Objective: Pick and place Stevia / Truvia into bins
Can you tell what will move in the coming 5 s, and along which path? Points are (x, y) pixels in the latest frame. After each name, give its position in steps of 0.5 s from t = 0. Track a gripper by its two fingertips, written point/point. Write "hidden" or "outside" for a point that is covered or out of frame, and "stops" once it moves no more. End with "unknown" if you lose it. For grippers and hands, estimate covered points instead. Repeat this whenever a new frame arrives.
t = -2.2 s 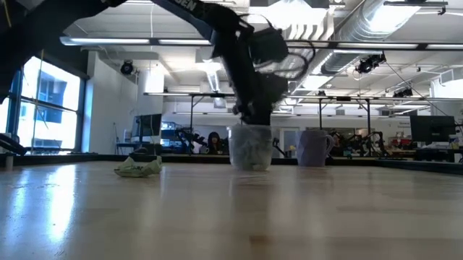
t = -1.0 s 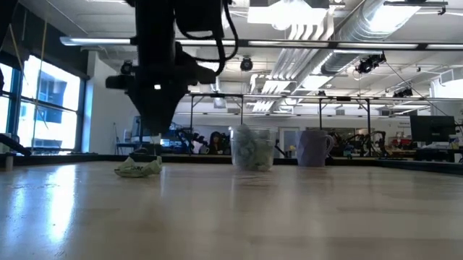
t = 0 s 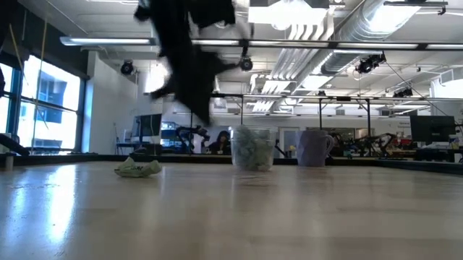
green sweetener packet: (207, 123) (224, 124) (242, 125) (259, 126) (259, 126) (259, 126) (262, 130) stops
green sweetener packet: (138, 170) (138, 170) (138, 170) (138, 170) (194, 149) (250, 129) (255, 134) stops
green sweetener packet: (130, 166) (131, 167) (131, 168) (132, 168) (133, 169) (135, 170) (135, 170) (133, 171) (184, 128) (248, 114) (266, 129)
robot's left gripper: (203, 133)/(205, 132) (259, 118)/(265, 115) (150, 93)/(147, 89) (136, 161)/(124, 164) (187, 139)/(187, 139) (255, 123)/(257, 123) (201, 68)/(199, 58) (143, 155)/(116, 155) (178, 168)/(176, 168) (274, 62)/(274, 62) (273, 95)/(278, 93)
robot's right gripper: outside outside outside outside outside outside outside outside outside/(327, 0) outside outside

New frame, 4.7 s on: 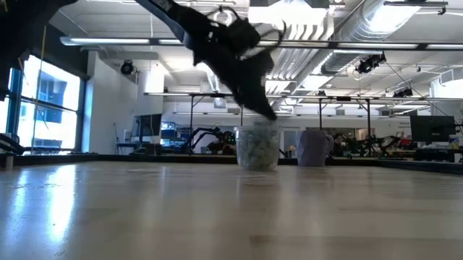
green sweetener packet: (268, 124) (264, 133) stops
robot's left gripper: (275, 114)/(277, 113) (263, 44)/(267, 38) (199, 16)/outside (158, 22)/outside (147, 48)/(144, 23) (117, 68)/(109, 43) (94, 94)/(84, 75) stops
robot's right gripper: outside outside (372, 2)/(381, 15) outside/(377, 27) outside/(378, 32) (417, 19)/(382, 57) (382, 59)/(368, 84) stops

